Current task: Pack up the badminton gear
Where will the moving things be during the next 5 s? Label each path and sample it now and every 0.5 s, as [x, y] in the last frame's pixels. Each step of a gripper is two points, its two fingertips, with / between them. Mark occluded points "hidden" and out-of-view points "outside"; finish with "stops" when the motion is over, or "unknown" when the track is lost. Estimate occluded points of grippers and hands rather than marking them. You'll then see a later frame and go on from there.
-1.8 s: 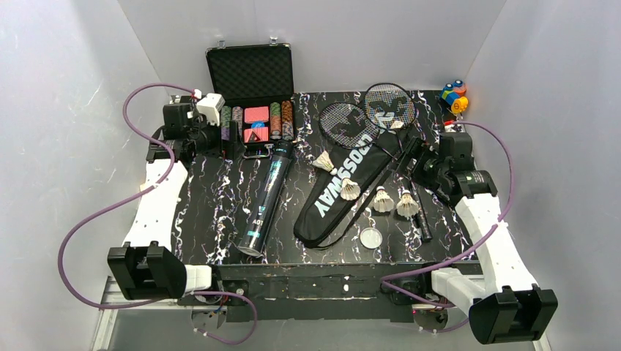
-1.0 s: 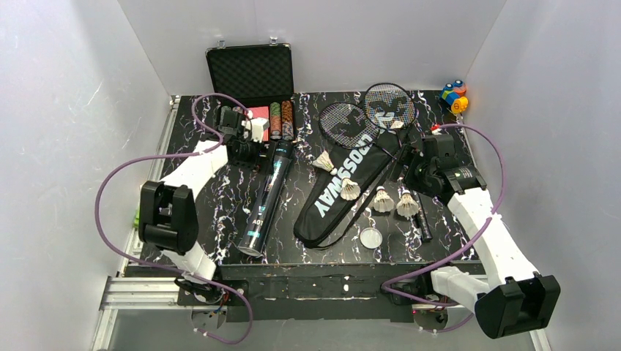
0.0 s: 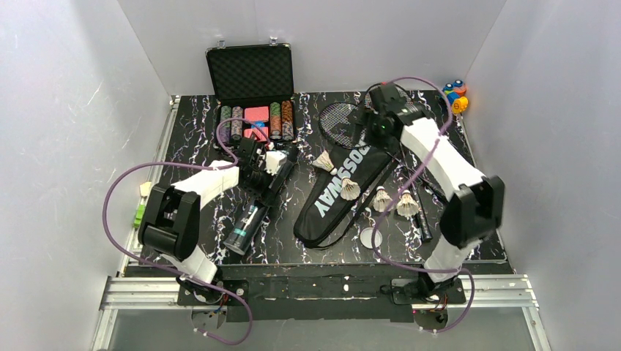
black shuttlecock tube: [263, 201] [255, 199] [247, 199] [248, 200] [251, 200] [257, 201] [264, 202] stops
white feather shuttlecock: [325, 163] [325, 163] [325, 163] [326, 164] [328, 164] [331, 161] [334, 158] [324, 156] [313, 157] [311, 162] [311, 167]
left gripper: [272, 198]/[263, 184] [258, 202]/[248, 190] [246, 206]/[236, 196] [246, 209]/[237, 196] [248, 211]/[239, 198] [251, 214]/[242, 200] [255, 217]/[246, 203] stops
right gripper: [353, 143]/[348, 124] [341, 149]/[333, 138] [331, 155]/[319, 149] [333, 158]/[322, 153] [335, 160]/[326, 155] [340, 159]/[334, 153] [344, 159]/[341, 152] [336, 155]/[333, 148] [324, 159]/[322, 153] [331, 168]/[320, 156] [331, 174]/[319, 163]

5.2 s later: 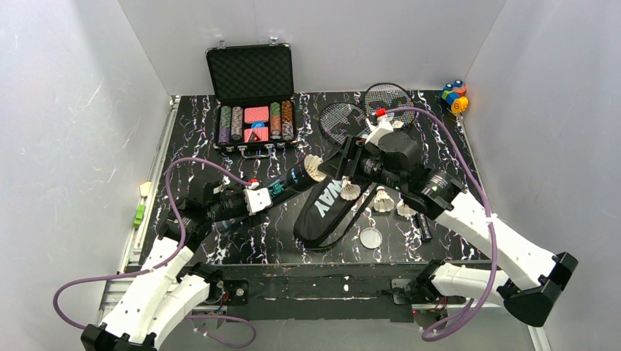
black shuttlecock tube: [266, 199] [266, 200] [267, 202] [267, 202] [266, 203] [265, 206] [264, 208] [264, 210] [267, 213] [269, 215] [270, 221]
white feather shuttlecock: [349, 189] [349, 189] [349, 189] [349, 189] [349, 189] [349, 189] [349, 189] [350, 188] [347, 184] [340, 197] [329, 210]
left gripper: [256, 214]/[247, 199] [256, 215]/[247, 200] [257, 216]/[249, 201] [258, 217]/[249, 201] [257, 218]/[249, 203] [255, 222]/[246, 206] [255, 223]/[247, 208] [255, 225]/[247, 210] [257, 226]/[250, 210] [259, 228]/[253, 211] [258, 232]/[254, 215]
right gripper: [328, 175]/[318, 168] [327, 181]/[321, 175] [328, 183]/[323, 175] [357, 175]/[349, 162] [363, 180]/[356, 168] [355, 191]/[350, 180] [358, 193]/[349, 180] [358, 191]/[350, 180] [355, 188]/[349, 180] [348, 203]/[346, 197] [337, 214]/[336, 208]

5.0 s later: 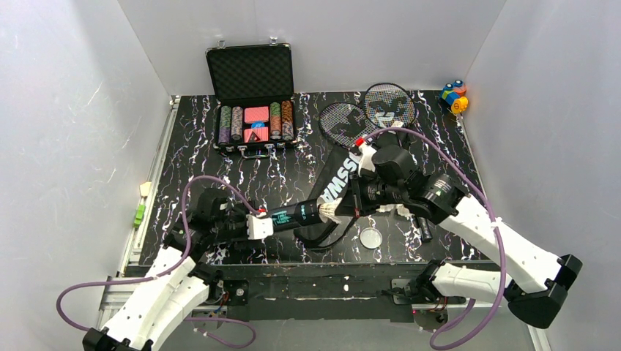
white feather shuttlecock: [382, 200] [382, 200] [382, 200] [382, 200] [382, 200] [382, 200] [382, 200] [382, 200] [383, 200] [382, 198] [353, 189]
right gripper: [337, 214]/[336, 208] [325, 219]/[322, 212] [327, 218]/[325, 212] [329, 214]/[327, 208] [327, 211]/[324, 204] [358, 197]/[351, 188] [377, 200]/[368, 187] [387, 211]/[379, 195] [389, 204]/[379, 195] [384, 202]/[375, 194] [359, 200]/[354, 194]

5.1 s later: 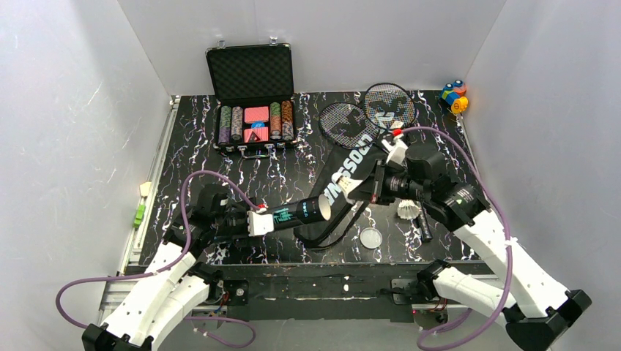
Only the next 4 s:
white feather shuttlecock: [347, 187] [339, 205] [337, 209] [330, 214] [329, 217] [329, 212] [329, 209] [326, 207] [323, 207]
right gripper: [353, 200]/[349, 194] [347, 218]/[345, 212] [346, 223]/[343, 216] [338, 224]/[334, 216] [330, 222]/[324, 215] [351, 210]/[348, 203] [345, 208]/[342, 202] [333, 209]/[331, 203] [327, 211]/[324, 204]

